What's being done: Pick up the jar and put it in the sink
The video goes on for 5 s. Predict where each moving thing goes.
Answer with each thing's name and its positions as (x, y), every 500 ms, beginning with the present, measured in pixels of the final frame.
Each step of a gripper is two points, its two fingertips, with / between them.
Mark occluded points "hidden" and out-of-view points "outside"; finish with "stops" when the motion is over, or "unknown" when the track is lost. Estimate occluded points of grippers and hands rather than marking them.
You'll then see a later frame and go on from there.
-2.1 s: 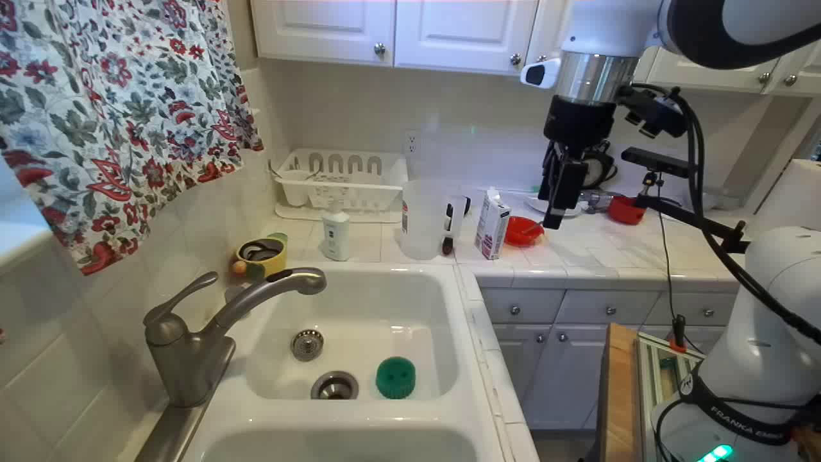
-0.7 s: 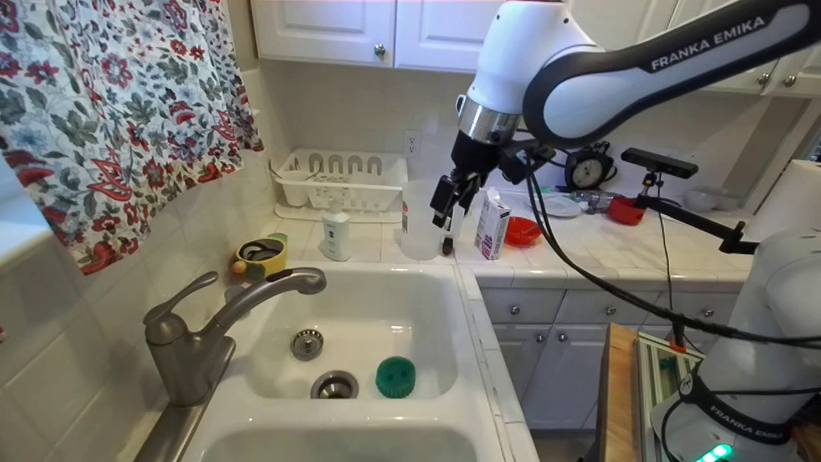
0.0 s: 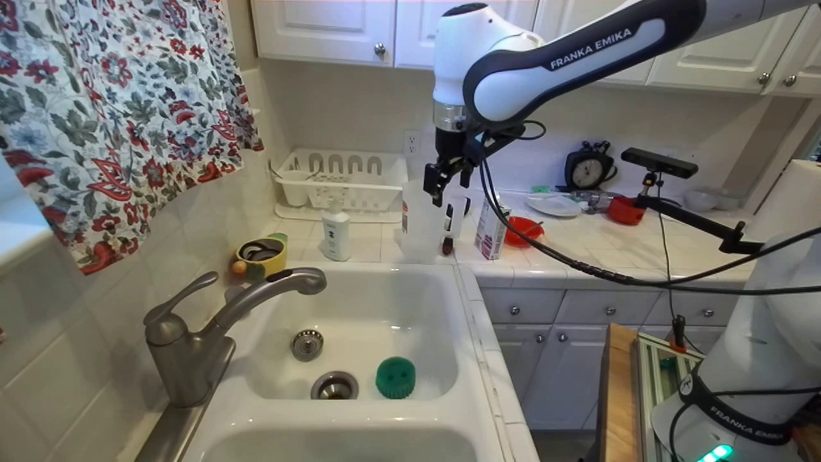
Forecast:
gripper: (463, 186)/(438, 203) (480, 178)/(458, 196) (483, 184)/(464, 197) (480, 186)/(462, 200) (472, 189)/(455, 203) (463, 196)/(446, 209) (460, 195)/(442, 206) (461, 196)/(445, 207) (455, 203)/(448, 208) (453, 202)/(447, 206) (448, 191)/(443, 196)

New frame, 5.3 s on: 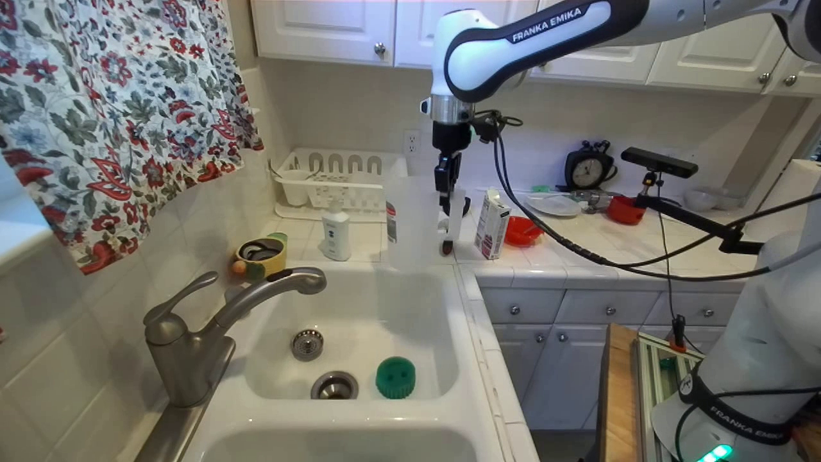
translucent plastic pitcher: (413, 223) (407, 257) (393, 278) (375, 291) (357, 305) (357, 307) (358, 308) (358, 310) (360, 312) stops
gripper: (449, 199)/(445, 205) (444, 232)/(441, 239) (440, 246)/(438, 254) (427, 267)/(424, 275) (393, 287)/(390, 295) (383, 281)/(379, 289) (385, 284)/(381, 292) (390, 291)/(386, 299) (390, 293)/(386, 302) stops

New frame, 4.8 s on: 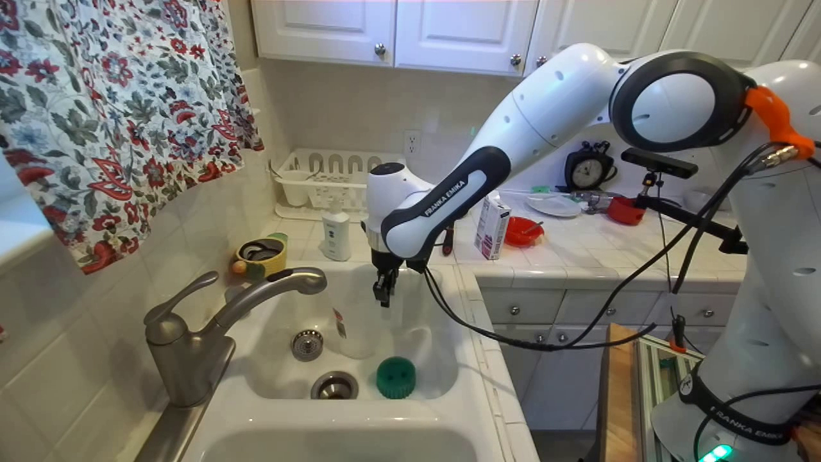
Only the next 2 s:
gripper: (390, 294)/(386, 304) (392, 284)/(382, 306) (393, 270)/(376, 291) (385, 227)/(357, 239) (379, 215)/(345, 221)

